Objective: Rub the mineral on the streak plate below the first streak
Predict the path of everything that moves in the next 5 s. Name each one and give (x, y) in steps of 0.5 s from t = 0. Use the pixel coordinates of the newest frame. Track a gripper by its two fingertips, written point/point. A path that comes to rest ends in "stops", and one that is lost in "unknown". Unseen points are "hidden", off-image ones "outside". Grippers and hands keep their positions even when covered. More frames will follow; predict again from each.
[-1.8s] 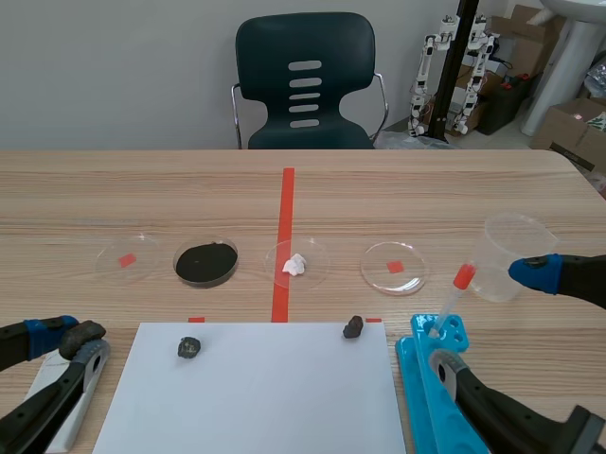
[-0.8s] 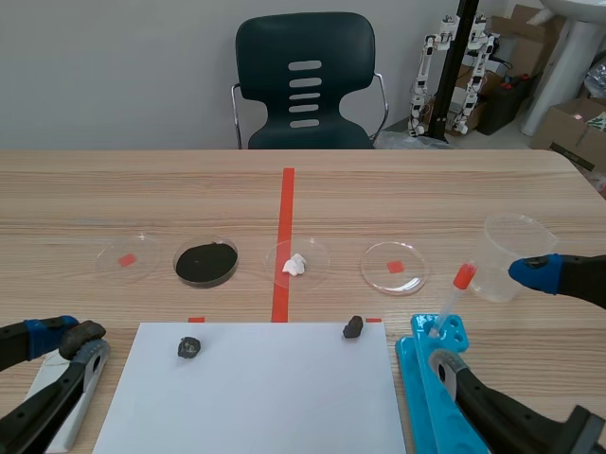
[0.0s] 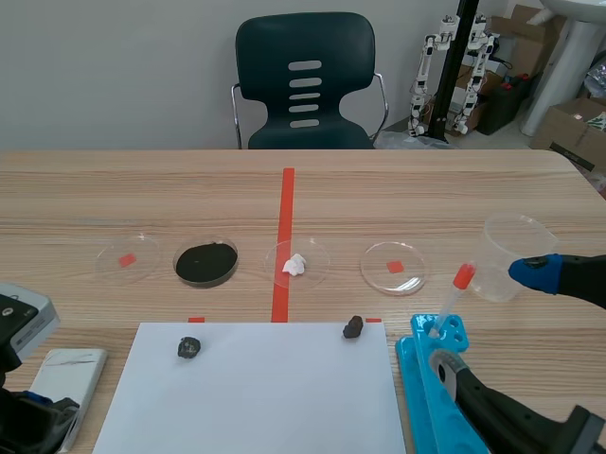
robot's left gripper: (58, 414)/(71, 419) (43, 406)/(57, 408) (34, 413)/(48, 413) (32, 416)/(46, 415) (37, 421)/(50, 420) (46, 420)/(59, 418) (29, 421)/(43, 420) (37, 422)/(50, 421) (46, 417)/(59, 416) (11, 422)/(25, 421) (70, 413)/(82, 412)

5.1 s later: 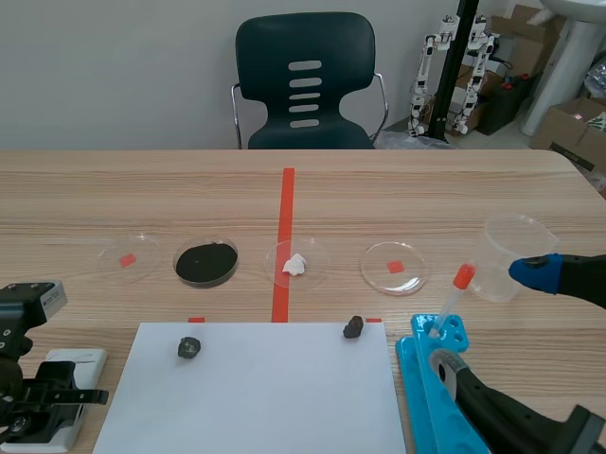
robot's left gripper: (69, 413)/(81, 412) (24, 419)/(38, 419) (16, 422)/(30, 422) (72, 421)/(84, 420) (14, 426)/(29, 426) (13, 429)/(28, 429) (61, 422)/(73, 421) (17, 419)/(31, 419) (3, 397)/(17, 397) (84, 313)/(97, 316) (129, 333)/(142, 342)

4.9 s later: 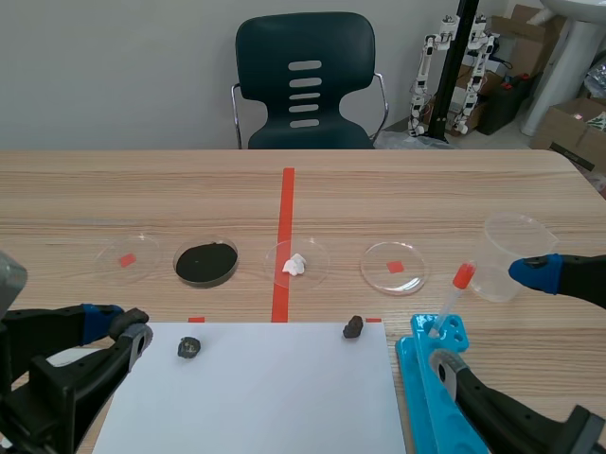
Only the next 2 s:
dark oblong mineral: (129, 324) (130, 341) (131, 355) stops
robot's left gripper: (124, 320)/(137, 327) (129, 357)/(142, 368) stops

